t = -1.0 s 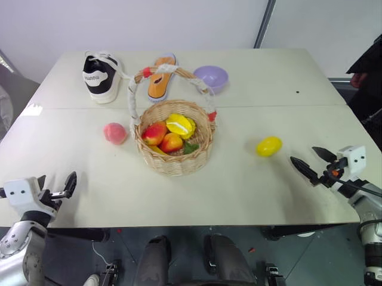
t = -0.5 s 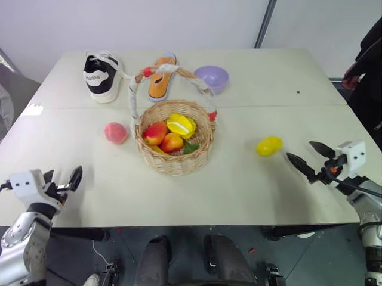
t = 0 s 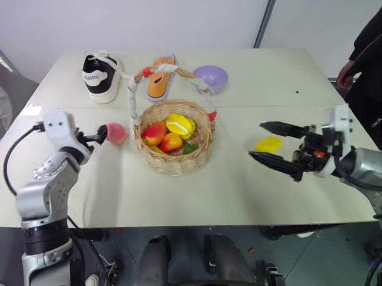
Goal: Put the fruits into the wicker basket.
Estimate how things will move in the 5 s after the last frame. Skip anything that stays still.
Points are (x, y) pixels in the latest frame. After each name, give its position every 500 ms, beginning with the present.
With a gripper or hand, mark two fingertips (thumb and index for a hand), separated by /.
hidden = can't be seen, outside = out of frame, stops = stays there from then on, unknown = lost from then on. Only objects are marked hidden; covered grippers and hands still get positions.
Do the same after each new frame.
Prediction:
pink peach: (115, 133) (115, 132) (101, 128) (130, 128) (192, 140) (196, 141) stops
yellow lemon: (269, 146) (269, 146) (269, 146) (271, 147) (269, 146) (271, 146) (270, 144) (267, 138) (272, 140) (269, 140) (268, 135)
left gripper: (78, 128)/(106, 125) (101, 129)/(124, 129) (88, 120)/(112, 124) (114, 114)/(137, 128) (170, 119)/(186, 143) (177, 128)/(192, 153) (176, 130)/(191, 153) (167, 129)/(183, 153) (135, 134)/(152, 155) (148, 134)/(164, 158) (159, 135)/(175, 162)
right gripper: (248, 153)/(259, 125) (223, 172)/(231, 139) (225, 169)/(232, 135) (239, 155)/(252, 129) (259, 145)/(279, 132) (260, 141)/(282, 136) (261, 142)/(282, 141) (261, 139)/(279, 139) (265, 132)/(280, 128) (259, 136)/(278, 133) (257, 139)/(276, 135)

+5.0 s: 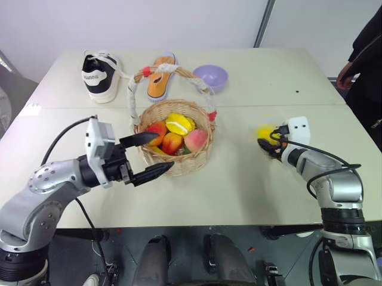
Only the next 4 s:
pink peach: (196, 141) (196, 141) (196, 141) (194, 140) (192, 139) (230, 127) (290, 127) (289, 134) (290, 134)
yellow lemon: (268, 135) (226, 131) (183, 127) (175, 144) (174, 149) (210, 136) (270, 126) (270, 136) (271, 136)
wicker basket: (174, 129) (174, 129) (174, 129) (170, 129) (168, 129) (207, 117) (275, 108) (277, 114) (277, 116)
left gripper: (159, 135)/(175, 162) (143, 138)/(160, 162) (127, 142)/(144, 163) (132, 139)/(149, 160) (141, 136)/(158, 158) (146, 138)/(162, 160) (150, 133)/(165, 156) (150, 134)/(165, 156) (118, 146)/(137, 160)
right gripper: (257, 139)/(276, 135) (217, 138)/(235, 128) (177, 137)/(194, 121) (198, 147)/(214, 125) (203, 120)/(218, 110) (244, 100)/(248, 97) (316, 106)/(321, 104) (304, 120)/(329, 118) (262, 146)/(279, 132)
human hand: (337, 83)/(343, 89) (338, 84)/(344, 90) (339, 84)/(345, 90) (334, 83)/(340, 89) (335, 82)/(341, 88) (339, 87)/(345, 92) (343, 90)/(348, 95) (355, 103)/(361, 109) (368, 112)/(373, 118)

